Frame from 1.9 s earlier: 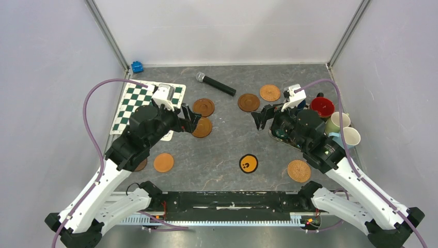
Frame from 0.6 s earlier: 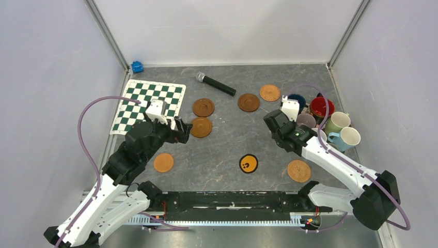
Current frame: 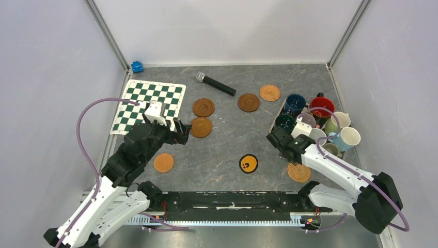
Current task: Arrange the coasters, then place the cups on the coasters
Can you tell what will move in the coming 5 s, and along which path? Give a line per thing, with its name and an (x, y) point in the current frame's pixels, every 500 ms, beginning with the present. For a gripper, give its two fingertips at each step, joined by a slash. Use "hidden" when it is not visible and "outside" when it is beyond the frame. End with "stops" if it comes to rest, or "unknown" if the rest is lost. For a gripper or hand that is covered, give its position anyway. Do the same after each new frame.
woven tan coaster: (299, 171) (299, 171) (292, 167) (287, 165) (286, 165) (284, 164) (281, 164) (264, 164) (260, 165) (266, 164) (266, 164)
orange and black smiley coaster: (248, 163) (248, 163) (248, 163) (248, 163) (248, 163) (248, 163) (248, 163) (240, 164) (236, 164) stops
robot's left gripper: (171, 121)/(191, 125) (171, 121)/(191, 125) (171, 121)/(191, 125) (170, 121)/(190, 125) (169, 121)/(189, 125) (169, 121)/(189, 125) (169, 121)/(189, 125) (169, 121)/(189, 124) (171, 122)/(192, 125) (170, 133)/(190, 131) (166, 145)/(166, 145)
robot's right gripper: (290, 156)/(290, 156) (294, 163)/(294, 163) (284, 162)/(284, 162) (261, 164)/(262, 164) (270, 156)/(270, 156) (286, 160)/(286, 160) (279, 162)/(279, 162) (259, 164)/(259, 164) (255, 164)/(255, 164) (263, 163)/(263, 163) (255, 152)/(255, 152)

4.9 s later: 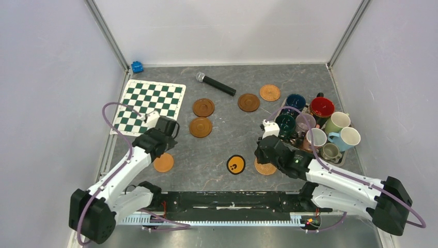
light orange wooden coaster: (164, 162) (164, 162) (166, 162) (174, 164) (190, 166) (200, 165) stops
dark walnut coaster: hidden (137, 162) hidden hidden hidden hidden (137, 162) (137, 162) (137, 162) (139, 160) (147, 157)
robot's left gripper: (168, 143)/(168, 143) (166, 156)/(166, 156) (169, 158)/(169, 158) (179, 160)/(179, 160) (194, 159)/(194, 159) (208, 158)/(209, 158) (201, 143)/(209, 140) (149, 145)/(155, 137) (136, 164)/(139, 153) (138, 166)/(140, 155) (145, 162)/(149, 151)

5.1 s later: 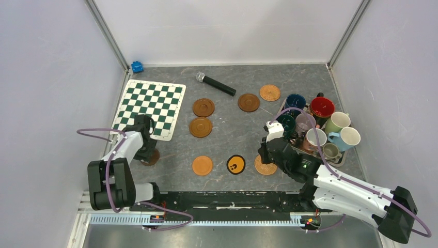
dark walnut coaster: (150, 156) (157, 158) (161, 160) (165, 162) (171, 164) stops
brown rimmed wooden coaster: (248, 103) (248, 103) (248, 103) (248, 103) (248, 103) (248, 103) (248, 103) (248, 103) (248, 103) (248, 103) (244, 114)
robot's left gripper: (148, 162)/(153, 151) (155, 163)/(160, 152) (161, 165)/(167, 154) (167, 168)/(173, 156) (173, 170)/(180, 159) (175, 151)/(187, 140) (190, 133)/(203, 128) (201, 128)/(211, 124) (204, 133)/(214, 128) (205, 136)/(215, 131) (202, 127)/(213, 123)
robot's right gripper: (258, 150)/(258, 150) (258, 151)/(258, 151) (258, 152)/(258, 152) (257, 149)/(257, 149) (257, 146)/(257, 146) (252, 142)/(252, 142) (240, 115)/(240, 115) (250, 102)/(250, 102) (250, 103)/(250, 103) (246, 102)/(246, 102) (245, 113)/(245, 113)

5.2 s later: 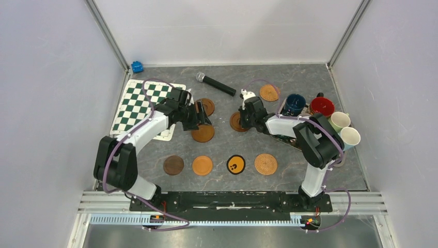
brown rimmed wooden coaster: (241, 121) (237, 131) (238, 134) stops
robot's left gripper: (198, 128)/(211, 124) (185, 118)/(200, 117) (194, 128)/(205, 125) (201, 129)/(209, 125) (203, 133)/(211, 130) (205, 137)/(213, 134) (204, 134)/(214, 130) (206, 106)/(213, 103) (204, 110)/(211, 106) (203, 113)/(211, 109) (205, 105)/(214, 102)
robot's right gripper: (239, 123)/(239, 123) (237, 134)/(237, 134) (237, 135)/(237, 135) (237, 138)/(238, 138) (236, 134)/(237, 134) (234, 123)/(234, 123) (236, 129)/(236, 128) (243, 107)/(243, 107) (247, 105)/(247, 105) (251, 101)/(251, 101) (257, 91)/(257, 91)

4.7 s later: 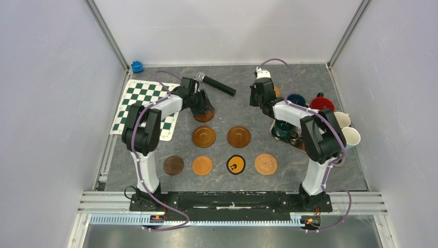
woven tan coaster: (270, 92) hidden hidden hidden (258, 104) (247, 107) (238, 108) stops
robot's left gripper: (206, 113)/(214, 109) (195, 101)/(206, 100) (185, 124)/(197, 123) (184, 123)/(196, 122) (182, 122)/(194, 121) (181, 122)/(194, 121) (181, 121)/(193, 121) (181, 121)/(193, 121) (180, 121)/(193, 121) stops
robot's right gripper: (253, 98)/(253, 98) (261, 85)/(261, 85) (268, 88)/(268, 88) (267, 91)/(267, 91) (260, 100)/(260, 101) (242, 108)/(242, 108) (236, 110)/(236, 109) (236, 109)/(236, 109) (238, 95)/(249, 94) (269, 110)/(288, 108) (273, 121)/(284, 119)

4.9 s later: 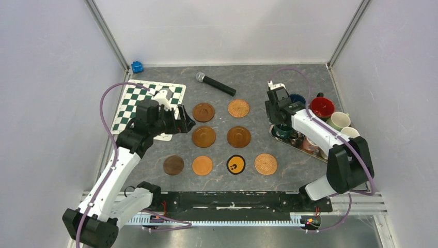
dark green mug: (284, 126) (284, 126) (283, 126) (278, 118) (258, 116) hidden hidden hidden hidden (203, 105) (203, 106)
robot's left gripper: (177, 123)/(194, 123) (177, 123)/(194, 123) (177, 124)/(194, 124) (177, 124)/(194, 124) (178, 127)/(195, 126) (180, 124)/(196, 121) (174, 126)/(190, 122) (162, 127)/(180, 124) (150, 127)/(170, 123) stops
robot's right gripper: (273, 120)/(284, 118) (274, 122)/(279, 121) (275, 123)/(275, 123) (269, 115)/(270, 115) (251, 116)/(251, 116) (221, 139)/(221, 139) (213, 144)/(214, 144) (223, 113)/(223, 113) (200, 100)/(200, 100) (197, 105)/(197, 105) (197, 109)/(197, 109)

